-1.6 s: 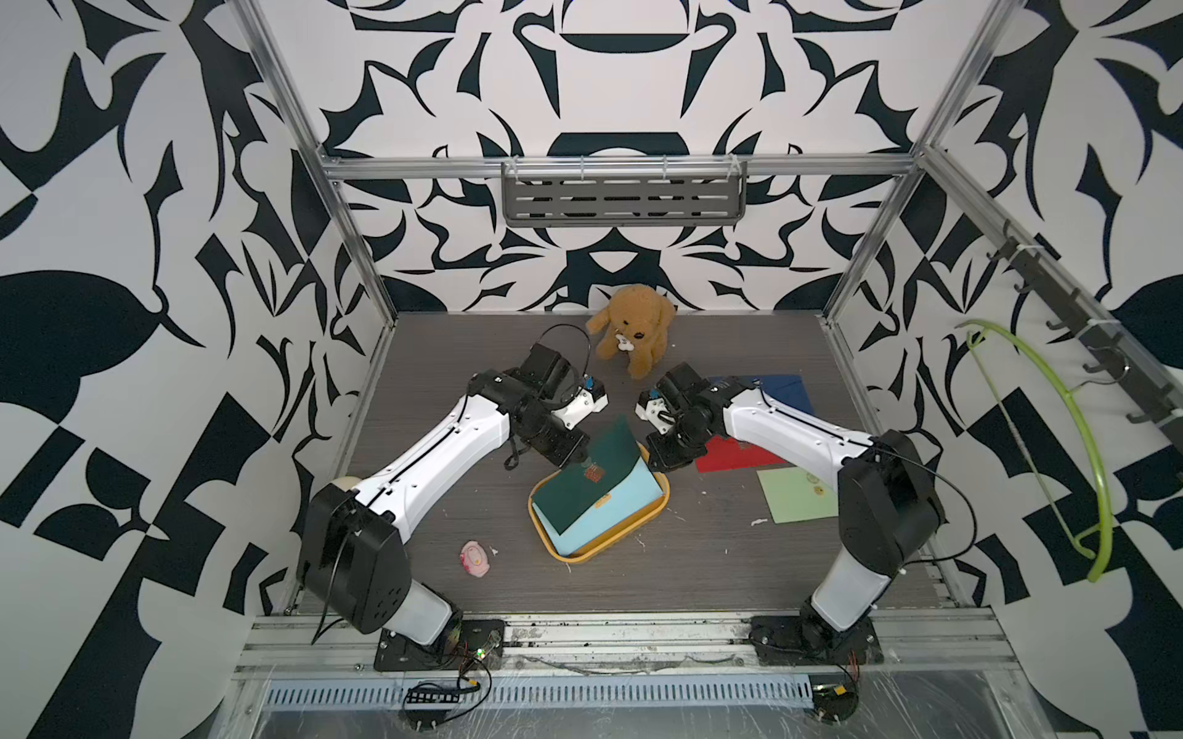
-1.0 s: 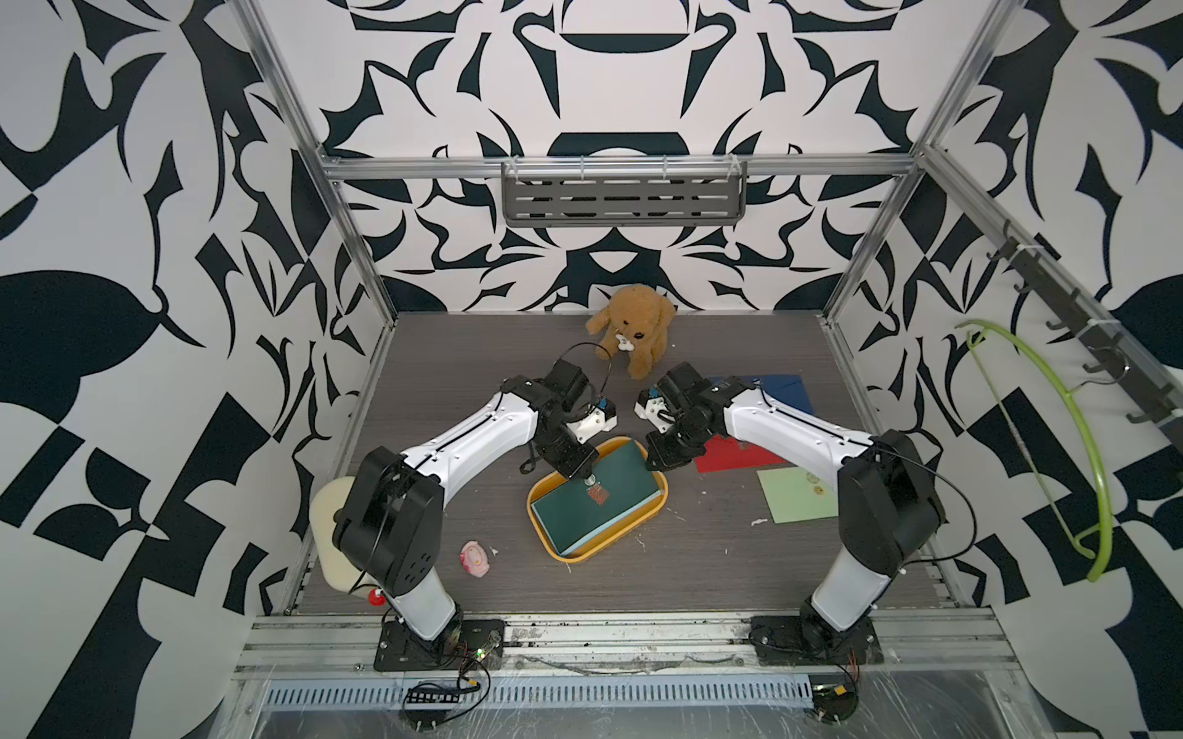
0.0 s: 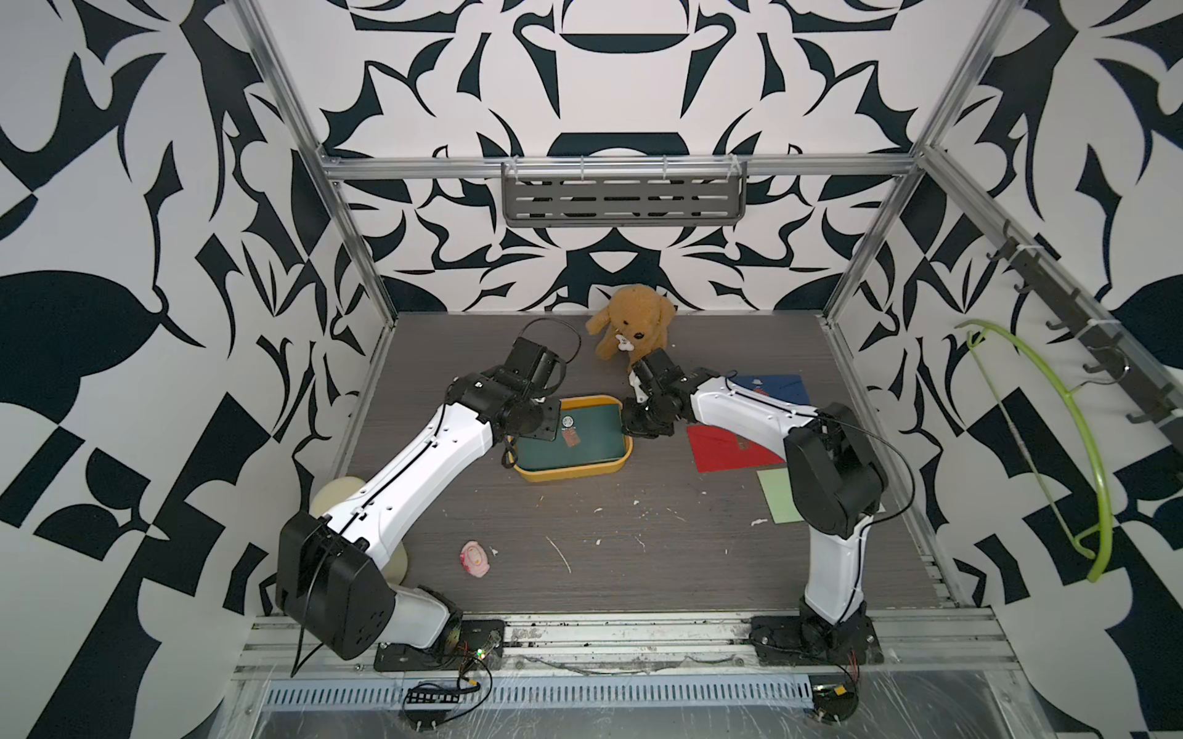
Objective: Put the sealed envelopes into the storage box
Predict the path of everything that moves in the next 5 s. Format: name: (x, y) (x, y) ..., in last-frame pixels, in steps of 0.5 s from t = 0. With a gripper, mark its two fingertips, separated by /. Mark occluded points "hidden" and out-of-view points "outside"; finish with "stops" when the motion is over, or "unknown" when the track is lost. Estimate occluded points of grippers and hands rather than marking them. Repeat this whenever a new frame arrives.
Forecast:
red envelope: (739, 445) (733, 448) (727, 450) (721, 453) (677, 476) (677, 475) (678, 475) (664, 475) (665, 483) (667, 492) (665, 503)
robot's left gripper: (527, 417)/(552, 421) (546, 439)/(572, 440) (605, 481)/(624, 481) (577, 465)/(595, 464) (570, 459)/(594, 455) (598, 488)/(622, 481) (610, 500)/(634, 492) (620, 495)/(642, 486) (626, 495)/(648, 488) (624, 467)/(646, 465) (636, 477)/(654, 486)
robot's right gripper: (625, 430)/(629, 430) (659, 416)/(684, 420) (701, 444)/(721, 447) (674, 461)/(692, 462) (630, 488)/(650, 487) (685, 440)/(726, 448) (690, 450)/(728, 459) (672, 465)/(710, 469) (659, 488)/(697, 484) (668, 505)/(698, 497) (663, 514)/(691, 504)

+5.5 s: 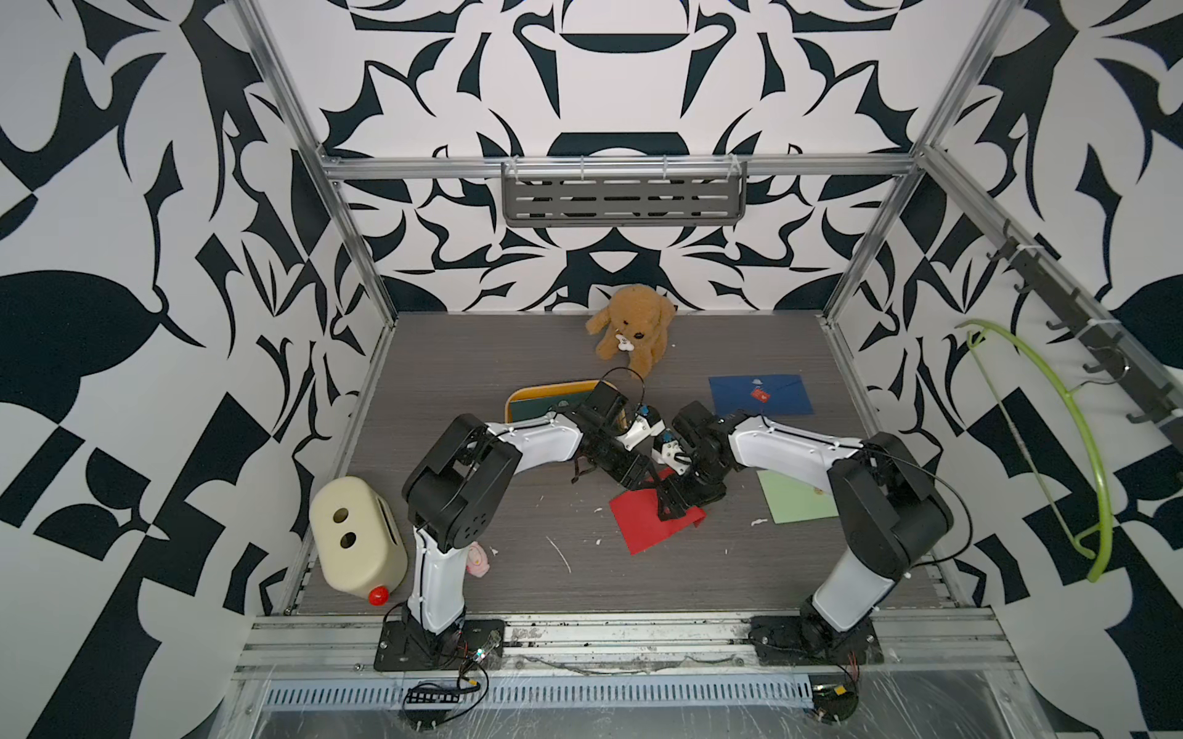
yellow storage box: (566, 419) (566, 419) (566, 419) (566, 419) (566, 420) (569, 422) (576, 432) (593, 466) (604, 486) stops
dark green envelope: (566, 418) (566, 418) (566, 418) (566, 418) (566, 418) (569, 422) (576, 432) (593, 466) (604, 486) (604, 487) hidden
red envelope: (662, 508) (664, 510) (669, 523) (665, 515) (626, 477) (554, 413) (550, 417) (582, 451) (602, 474) stops
robot's left gripper: (643, 473)/(658, 484) (650, 482)/(661, 491) (649, 501)/(653, 504) (643, 502)/(644, 503) (614, 479)/(615, 479) (530, 420)/(531, 420) (536, 421)/(537, 421) (578, 459)/(579, 460) stops
robot's right gripper: (661, 518)/(687, 508) (663, 519)/(690, 508) (666, 521)/(694, 512) (667, 503)/(703, 493) (675, 421)/(703, 420) (621, 418)/(636, 418) (629, 426)/(632, 425) (657, 458)/(659, 457) stops

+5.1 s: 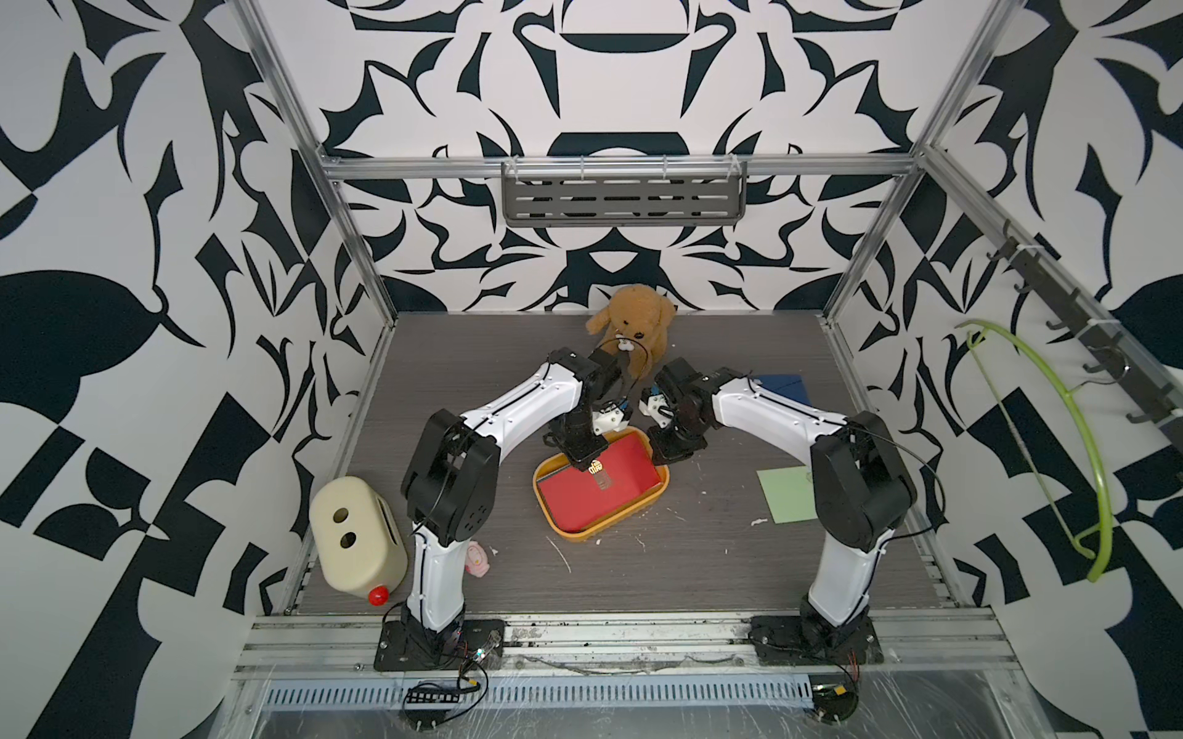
yellow storage box: (601, 484) (593, 467) (580, 429) stops
red envelope: (599, 482) (593, 467) (580, 427) stops
light green envelope: (819, 491) (819, 491) (819, 491) (819, 491) (819, 491) (811, 490) (765, 486) (711, 484) stops
robot's left gripper: (576, 459)/(584, 468) (562, 408)/(583, 424) (533, 429)/(561, 434) (570, 463)/(599, 466) (617, 490)/(646, 492) (612, 488)/(641, 489) (607, 486)/(637, 486) (609, 494)/(638, 494) (621, 493)/(649, 493) (623, 482)/(650, 482) (636, 475)/(662, 474)
robot's right gripper: (655, 463)/(657, 463) (650, 455)/(653, 455) (625, 426)/(637, 429) (706, 417)/(726, 424) (759, 456)/(777, 468) (753, 477)/(770, 488) (700, 479)/(716, 487) (645, 472)/(661, 478) (716, 475)/(720, 476) (719, 497)/(721, 497) (720, 498)/(721, 498)

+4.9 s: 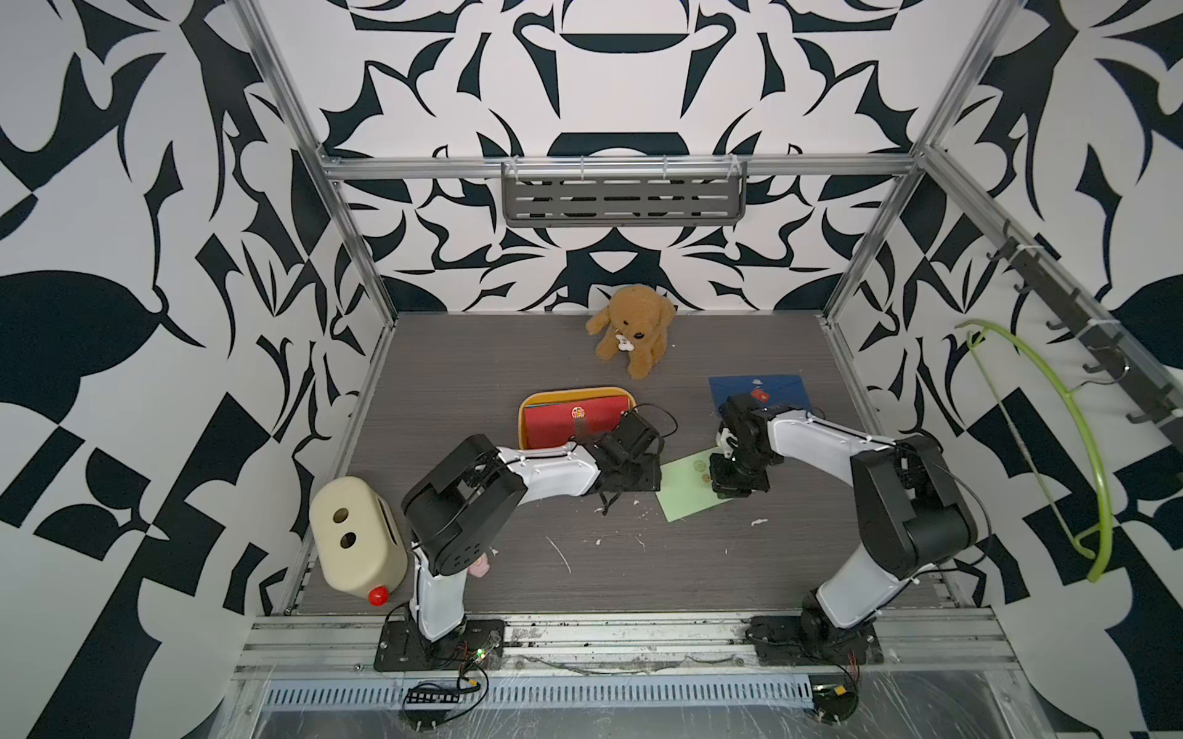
light green envelope: (708, 480) (706, 480) (706, 480) (706, 480) (706, 479) (697, 482) (688, 486) (670, 483) (655, 475) (661, 462) (652, 447)
robot's left gripper: (633, 476)/(660, 475) (642, 470)/(666, 467) (648, 472)/(669, 466) (657, 474)/(673, 468) (668, 472)/(673, 471) (679, 465)/(680, 465) (665, 472)/(666, 472) (632, 461)/(632, 461) (599, 444)/(608, 450) (499, 425)/(522, 418) (514, 436)/(524, 432)
robot's right gripper: (720, 498)/(721, 498) (720, 498)/(721, 498) (720, 498)/(720, 498) (720, 498)/(720, 498) (713, 502)/(713, 502) (723, 450)/(744, 452) (699, 430)/(712, 421) (662, 460)/(667, 445) (656, 468)/(657, 468) (658, 458)/(658, 458) (652, 447)/(652, 447)

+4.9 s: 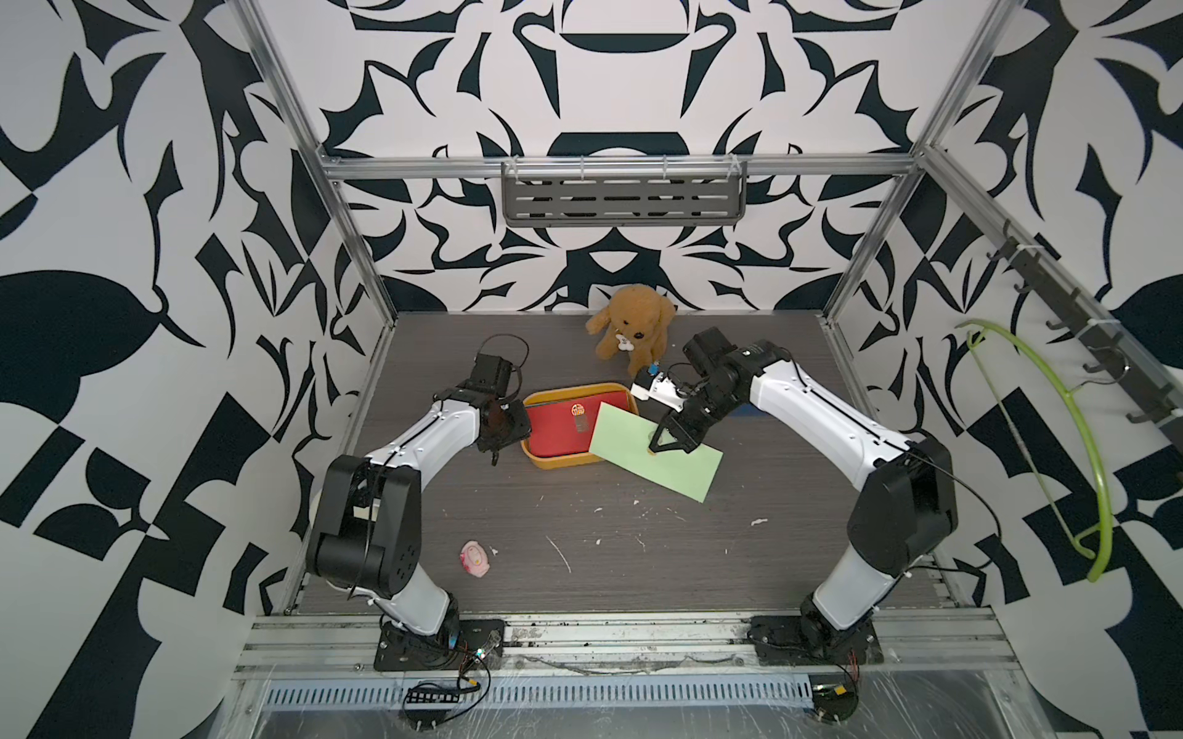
yellow storage box: (580, 425) (588, 429) (628, 471) (630, 476) (630, 478) (630, 475) (628, 471) (620, 461) (602, 441) (586, 427) (586, 427)
red envelope: (580, 423) (588, 429) (628, 471) (630, 476) (630, 478) (630, 475) (628, 471) (620, 462) (602, 443) (586, 429) (586, 429)
light green envelope: (654, 451) (645, 430) (651, 438) (639, 448) (634, 460) (631, 467) (628, 469) (620, 460) (602, 439) (586, 425) (586, 425)
robot's left gripper: (510, 436)/(525, 430) (529, 442)/(533, 440) (567, 461)/(570, 461) (569, 463)/(573, 463) (569, 462)/(572, 463) (568, 464)/(571, 464) (563, 463)/(567, 462) (560, 460)/(563, 459) (537, 448)/(540, 447) (512, 437)/(529, 430) (496, 434)/(518, 428)
robot's right gripper: (652, 449)/(652, 449) (643, 427)/(643, 427) (647, 435)/(648, 434) (634, 445)/(634, 445) (635, 459)/(635, 458) (636, 458)/(641, 451) (637, 453)/(638, 452) (635, 452)/(640, 445) (680, 391)/(696, 385) (729, 402)/(752, 405) (718, 402)/(755, 407)

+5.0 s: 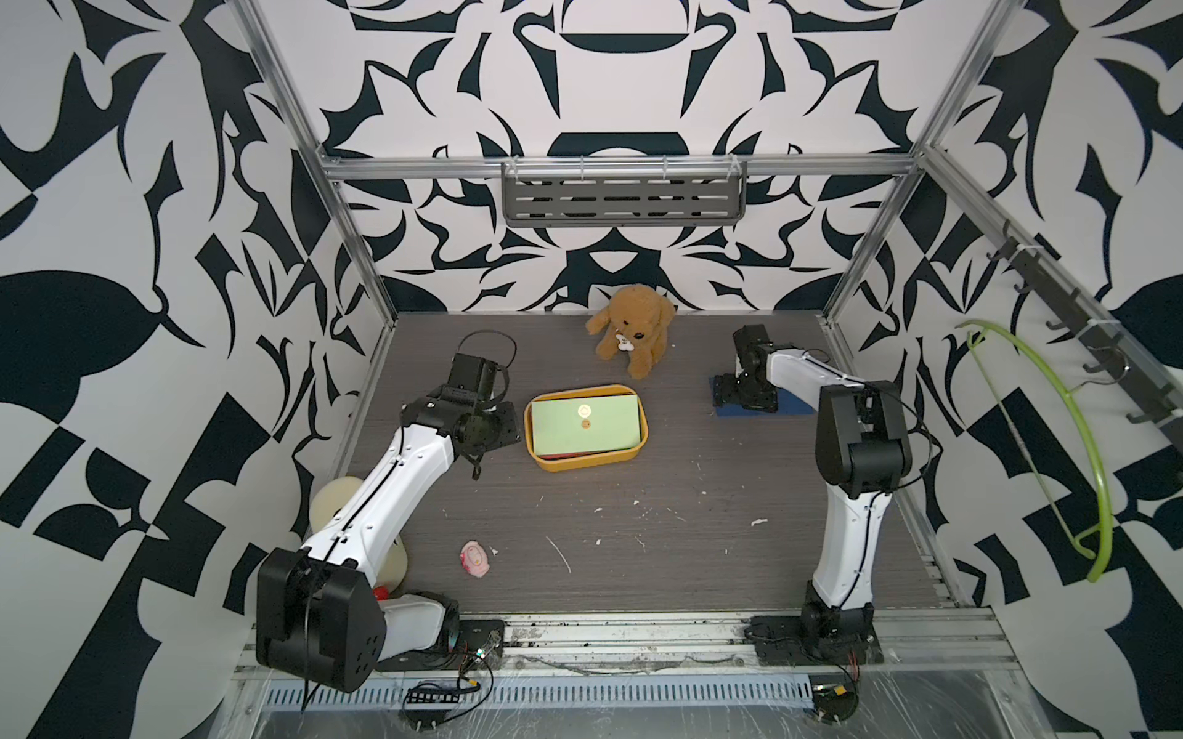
dark blue envelope: (762, 395) (765, 401) (741, 475) (739, 483) (737, 490) (736, 491) (736, 491) (732, 491) stops
robot's left gripper: (496, 434)/(518, 428) (513, 428)/(536, 424) (601, 467)/(625, 463) (638, 495)/(661, 490) (660, 484)/(683, 480) (664, 482)/(686, 478) (676, 478)/(697, 473) (676, 475)/(696, 471) (671, 465)/(693, 467) (683, 448)/(706, 453) (676, 460)/(699, 464)
robot's right gripper: (718, 402)/(755, 407) (720, 412)/(751, 416) (700, 489)/(732, 493) (718, 478)/(749, 486) (755, 487)/(763, 490) (758, 502)/(758, 502) (757, 502)/(758, 502) (757, 502)/(757, 502) (734, 511)/(734, 511) (739, 489)/(762, 500) (747, 502)/(781, 520)

